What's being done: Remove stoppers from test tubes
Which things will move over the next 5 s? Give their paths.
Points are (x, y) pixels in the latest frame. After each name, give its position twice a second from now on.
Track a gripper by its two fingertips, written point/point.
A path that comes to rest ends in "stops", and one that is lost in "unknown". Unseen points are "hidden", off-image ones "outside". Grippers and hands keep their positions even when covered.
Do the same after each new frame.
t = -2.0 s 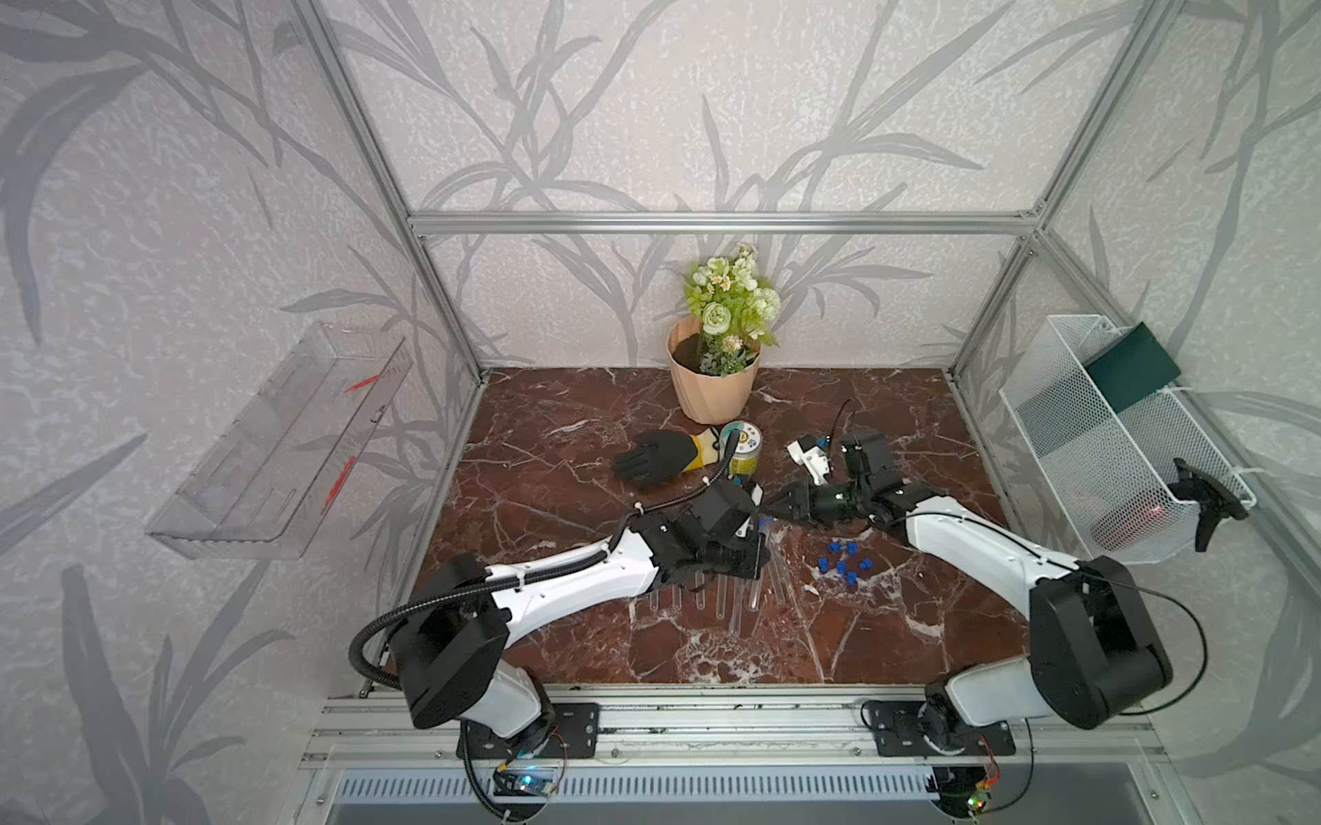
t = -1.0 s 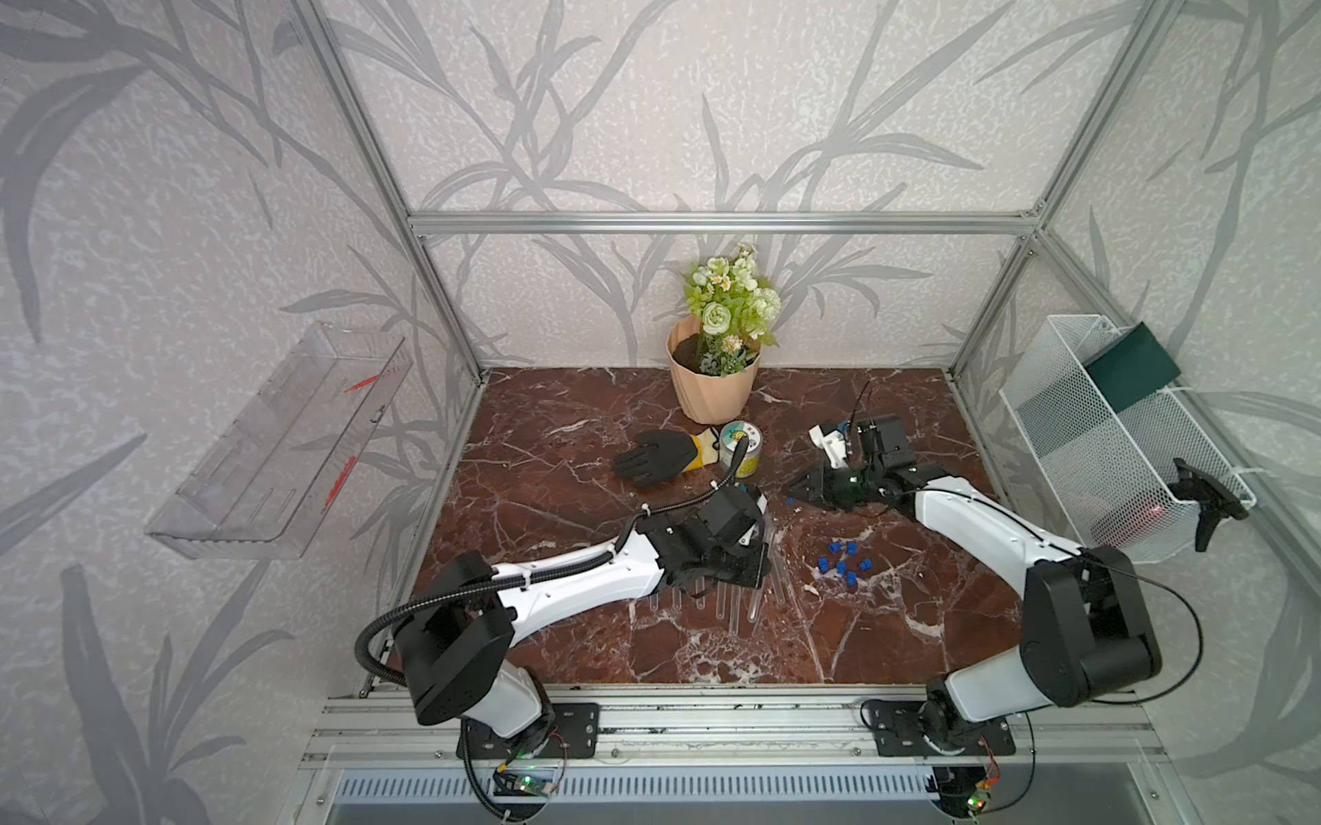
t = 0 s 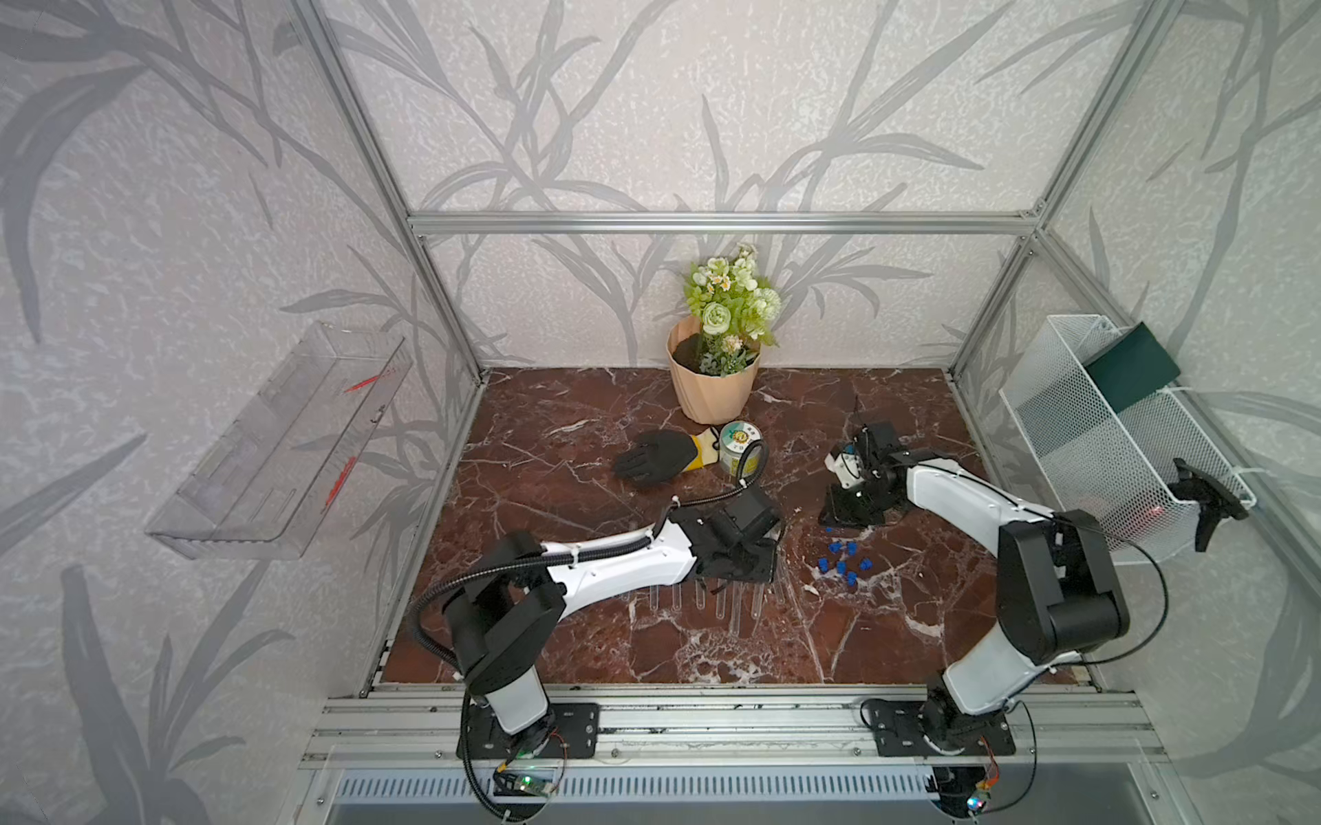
robot's right gripper: (818, 519)/(823, 520) (818, 527)/(824, 528) (818, 528)/(828, 529) (821, 520)/(834, 521) (827, 513)/(853, 513) (827, 510)/(860, 510) (826, 509)/(862, 510) (826, 508)/(861, 509) (827, 515)/(865, 521) stops

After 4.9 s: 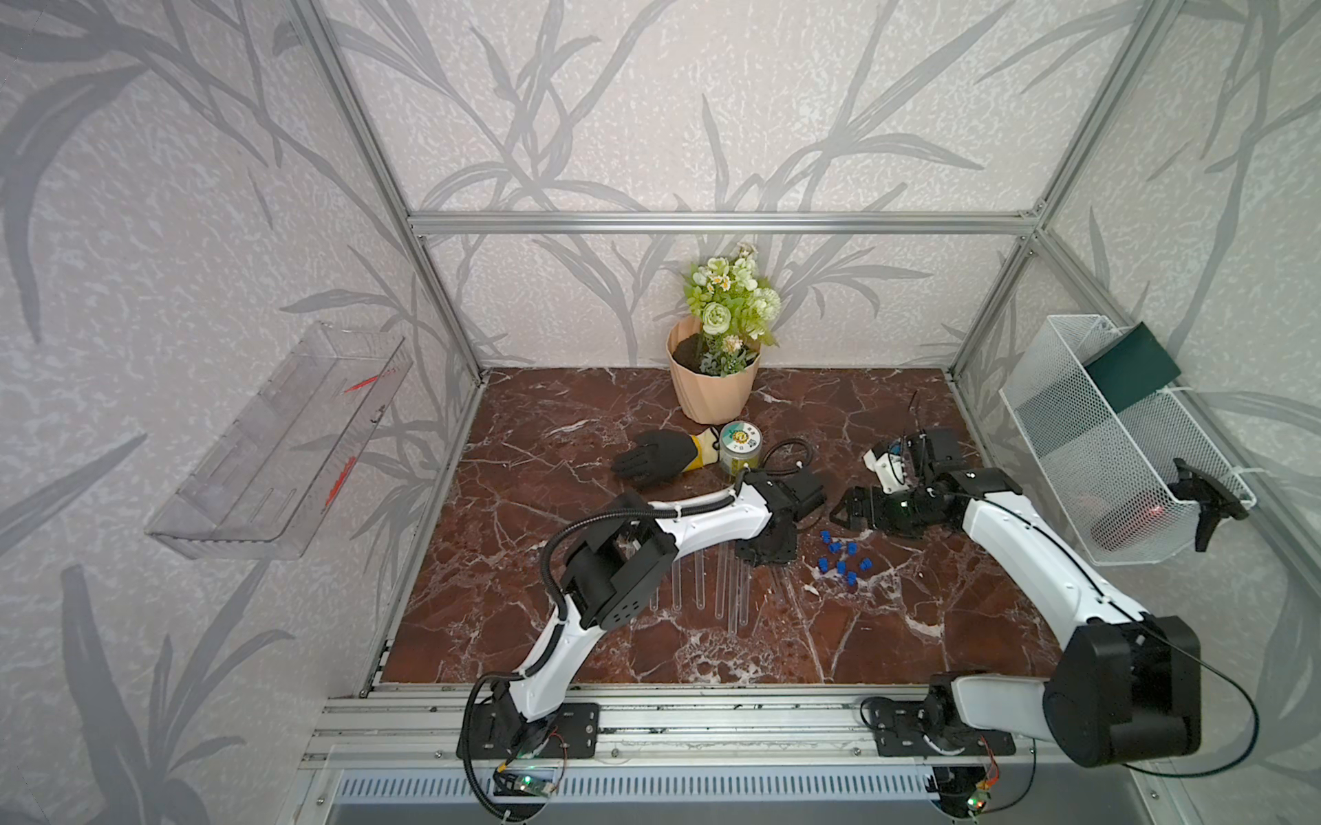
clear test tube: (780, 569) (780, 569) (780, 569) (780, 569) (780, 569) (776, 569) (753, 571) (766, 571) (777, 575) stops
robot's left gripper: (759, 558)/(774, 559) (760, 557)/(775, 557) (759, 556)/(770, 557) (757, 557)/(768, 558) (759, 556)/(768, 558) (759, 556)/(765, 557) (751, 557)/(757, 557) (768, 557)/(773, 557) (784, 563)/(789, 563) stops
robot's right gripper: (830, 516)/(867, 523) (832, 515)/(869, 523) (832, 515)/(870, 523) (832, 515)/(870, 522) (832, 513)/(871, 521) (832, 513)/(871, 521) (821, 522)/(854, 533) (796, 517)/(820, 526) (779, 521)/(794, 528) (778, 524)/(786, 528) (779, 521)/(782, 523)

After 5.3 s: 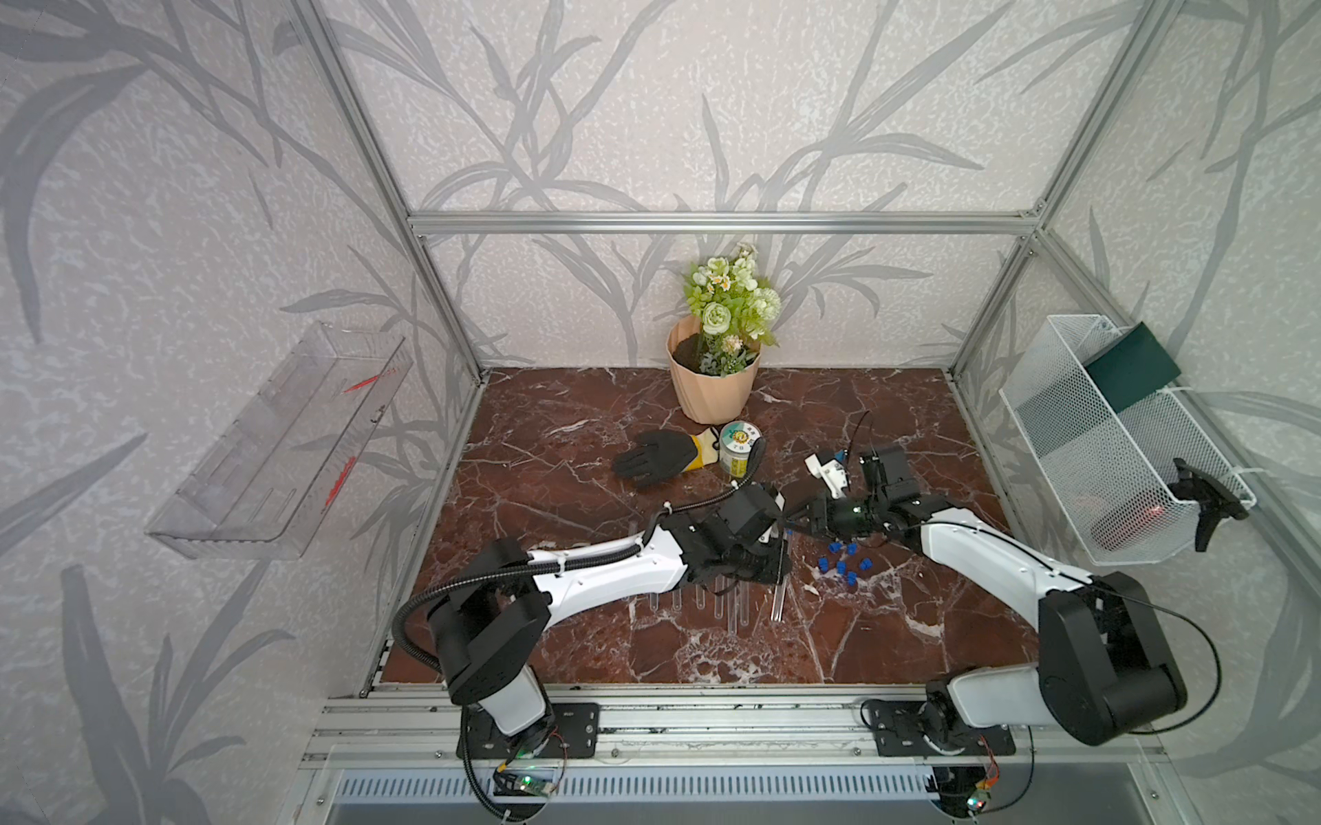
blue stopper: (786, 528) (786, 528) (789, 524) (790, 516) (790, 510) (792, 508) (793, 506) (795, 493) (804, 483) (816, 494) (825, 504)
robot's right gripper: (779, 521)/(782, 523) (779, 522)/(782, 524) (780, 519)/(784, 520) (784, 510)/(788, 511) (785, 506)/(788, 507) (788, 504)/(791, 505) (789, 501)/(792, 502) (796, 483)/(799, 484) (802, 479)/(806, 480) (812, 494)/(817, 494) (822, 503)/(827, 504)

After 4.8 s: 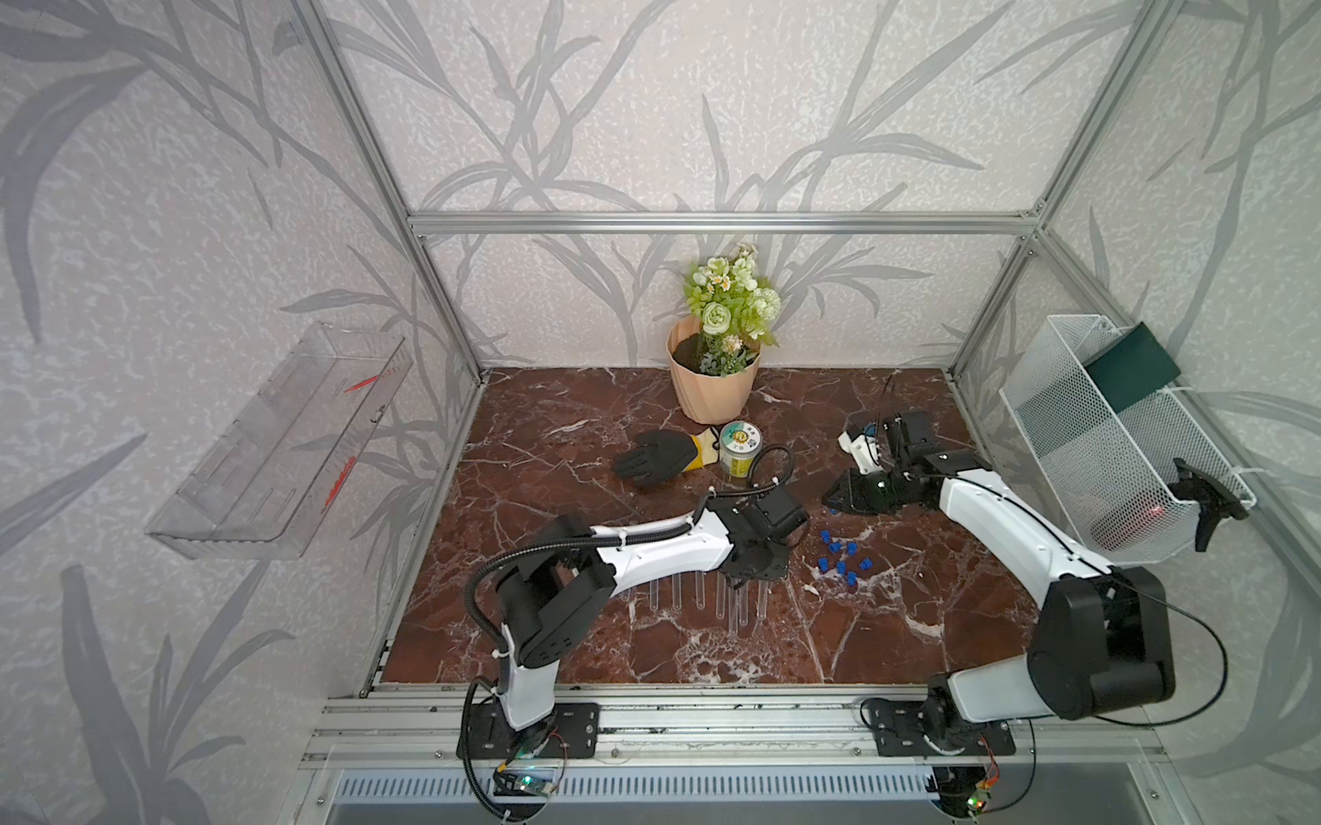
blue stopper: (824, 501) (828, 509) (830, 509) (835, 509) (845, 512) (846, 526) stops
robot's left gripper: (763, 566)/(769, 566) (755, 566)/(761, 566) (753, 570)/(759, 570) (750, 570)/(761, 570) (744, 566)/(762, 567) (752, 553)/(771, 556) (755, 555)/(774, 557) (757, 555)/(777, 557) (763, 548)/(784, 550) (771, 538)/(791, 541) (772, 538)/(792, 540)
robot's right gripper: (821, 499)/(826, 500) (825, 506)/(830, 507) (828, 507)/(832, 508) (831, 506)/(836, 507) (842, 506)/(847, 507) (842, 523)/(847, 524) (839, 528)/(844, 529) (837, 526)/(842, 526) (835, 523)/(845, 525) (834, 511)/(855, 514) (836, 514)/(871, 519)

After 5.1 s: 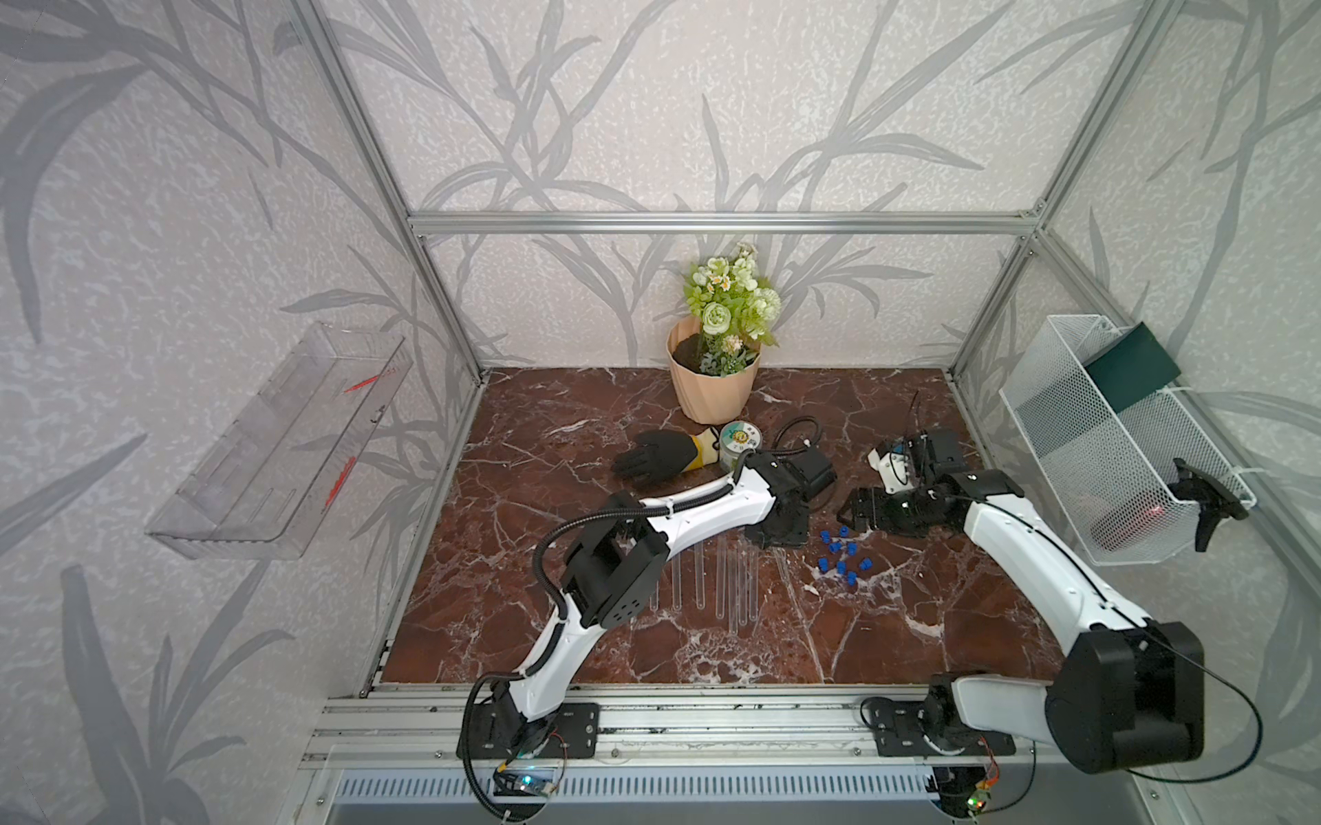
clear test tube: (782, 551) (782, 551) (782, 551) (782, 551) (782, 550) (775, 552) (754, 565) (757, 565) stops
robot's left gripper: (771, 539)/(790, 541) (770, 541)/(788, 541) (768, 530)/(784, 530) (769, 530)/(779, 530) (777, 530)/(782, 530) (777, 526)/(783, 527) (754, 547)/(759, 547) (760, 548)/(766, 548) stops
robot's right gripper: (837, 516)/(872, 521) (838, 528)/(874, 534) (839, 529)/(875, 534) (842, 528)/(878, 533) (844, 529)/(879, 535) (840, 524)/(873, 532) (807, 516)/(833, 525) (774, 521)/(790, 526) (765, 515)/(777, 519) stops

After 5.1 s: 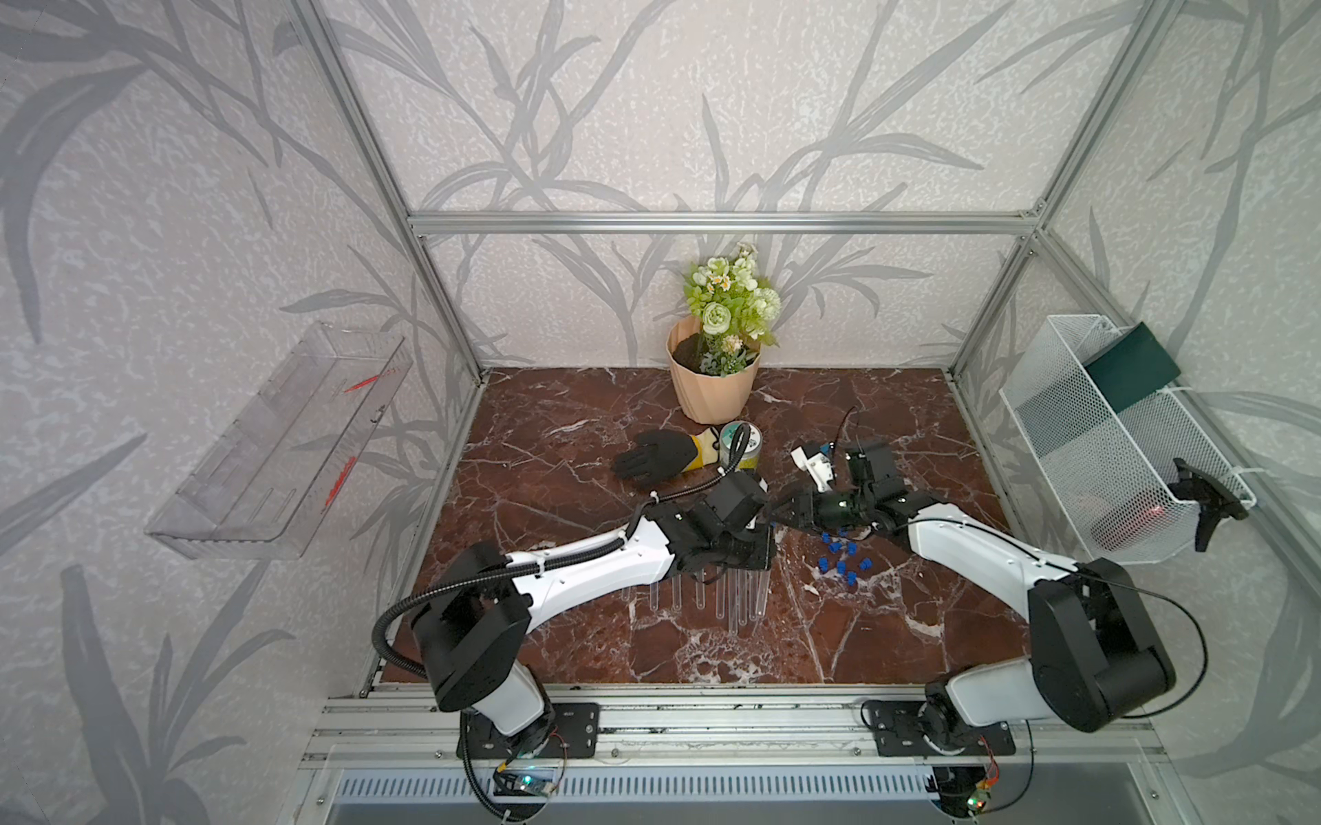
robot's right gripper: (763, 515)/(768, 517) (762, 516)/(765, 517) (762, 517)/(764, 518) (759, 516)/(765, 519) (760, 521)/(764, 523) (761, 522)/(764, 524) (763, 515)/(766, 517) (760, 503)/(763, 505) (762, 498)/(764, 500) (763, 493)/(766, 495) (766, 487)/(768, 490)

